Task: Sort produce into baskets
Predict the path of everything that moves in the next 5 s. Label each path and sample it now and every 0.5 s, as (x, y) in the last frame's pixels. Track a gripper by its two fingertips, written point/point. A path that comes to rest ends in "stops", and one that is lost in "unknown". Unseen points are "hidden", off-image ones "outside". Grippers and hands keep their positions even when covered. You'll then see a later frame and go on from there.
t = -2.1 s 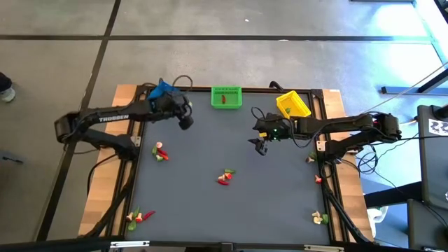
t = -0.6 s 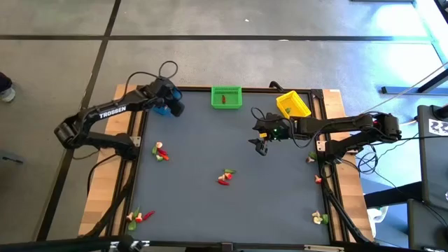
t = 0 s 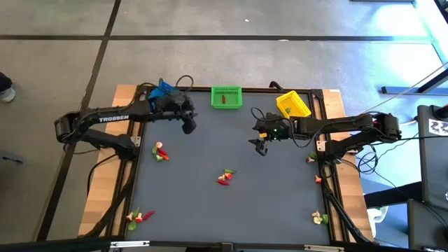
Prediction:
green chili pepper: (230, 171) (230, 171) (230, 171) (230, 171) (230, 169) (231, 168) (233, 156) (236, 130) (239, 104) (237, 94) (236, 102)
robot's left gripper: (196, 110)/(198, 115) (203, 122)/(205, 127) (204, 123)/(206, 129) (205, 123)/(206, 129) (205, 123)/(206, 129) (205, 123)/(206, 129) (205, 123)/(206, 129) (207, 121)/(208, 127) (211, 117)/(212, 122) (213, 113)/(215, 119) (217, 114)/(218, 120)
robot's right gripper: (249, 141)/(253, 130) (243, 158)/(244, 145) (232, 177)/(232, 164) (230, 176)/(232, 164) (232, 172)/(233, 167) (233, 170)/(233, 168) (234, 161)/(234, 159) (235, 135)/(235, 134) (240, 105)/(241, 104) (238, 96)/(239, 95) (235, 101)/(238, 98)

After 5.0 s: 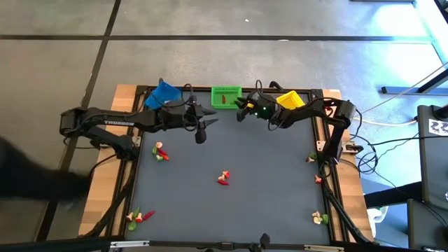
robot's left gripper: (217, 114)/(218, 120) (219, 119)/(220, 125) (220, 124)/(220, 131) stops
robot's right gripper: (235, 101)/(238, 98) (236, 104)/(240, 100) (261, 125)/(264, 119) (284, 146)/(287, 141) (295, 153)/(298, 148) (301, 159)/(306, 151) (305, 164)/(309, 157) (309, 165)/(312, 158) (311, 164)/(313, 160) (292, 158)/(293, 156) (252, 150)/(253, 149)

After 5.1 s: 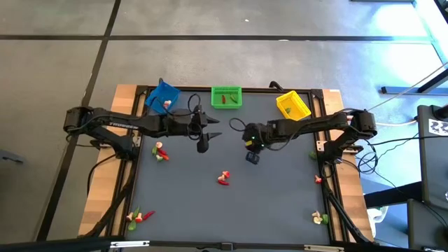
toy mushroom: hidden (228, 144) (224, 143) (223, 142) (221, 141) (217, 137) (213, 132) hidden hidden hidden hidden
robot's left gripper: (219, 123)/(221, 134) (222, 134)/(223, 145) (223, 139)/(223, 147) (224, 142)/(224, 145) (223, 142)/(223, 143) (216, 139)/(216, 139) (209, 130)/(209, 131) (192, 114)/(193, 115) (177, 98)/(178, 99) (164, 92)/(165, 93) (163, 92)/(166, 93)
robot's right gripper: (246, 149)/(247, 147) (225, 146)/(225, 144) (221, 144)/(221, 143) (221, 145)/(221, 142) (226, 151)/(227, 144) (255, 160)/(257, 153) (266, 166)/(269, 160) (264, 166)/(267, 160) stops

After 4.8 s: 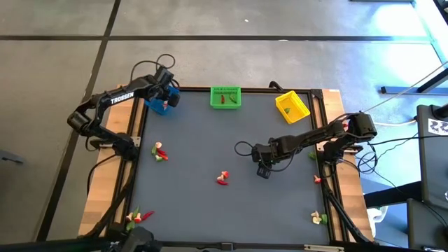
robot's left gripper: (164, 92)/(165, 93) (162, 92)/(167, 95) (170, 96)/(174, 100) (174, 110)/(177, 114) (167, 125)/(170, 129) (164, 129)/(167, 134) (157, 137)/(160, 141) (156, 141)/(159, 145) (157, 145)/(159, 148) (159, 146)/(159, 147) (166, 142)/(166, 143)

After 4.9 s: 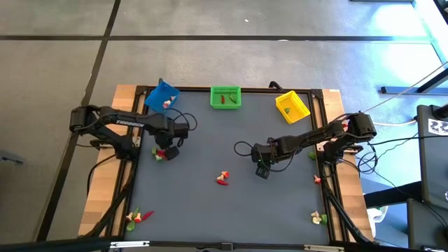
robot's left gripper: (164, 144)/(165, 144) (170, 134)/(170, 134) (170, 114)/(171, 115) (167, 100)/(168, 100) (163, 98)/(164, 99) (162, 96)/(166, 99) (184, 104)/(187, 108) (196, 124)/(198, 129) (187, 141)/(188, 147) (173, 145)/(173, 151) (165, 148)/(165, 153)

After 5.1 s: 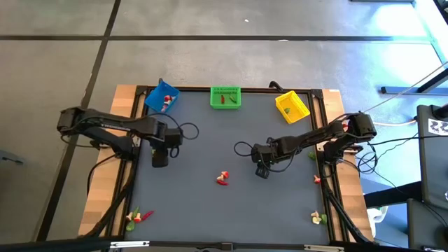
red chili pepper: hidden hidden hidden hidden hidden hidden hidden (216, 109) (221, 99) hidden hidden
orange toy carrot: hidden hidden hidden (172, 179) (174, 194) stops
robot's left gripper: (165, 148)/(164, 153) (162, 150)/(161, 155) (160, 150)/(160, 155) (165, 150)/(164, 153) (167, 150)/(167, 152) (184, 146)/(183, 148) (210, 128)/(210, 130) (220, 105)/(221, 108) (222, 97)/(223, 99) (220, 91)/(221, 92) (220, 95)/(221, 96)
robot's right gripper: (260, 164)/(263, 158) (260, 164)/(263, 158) (260, 164)/(263, 158) (260, 164)/(262, 157) (260, 164)/(262, 157) (260, 164)/(262, 157) (258, 163)/(261, 157) (253, 162)/(256, 156) (248, 161)/(251, 154) stops

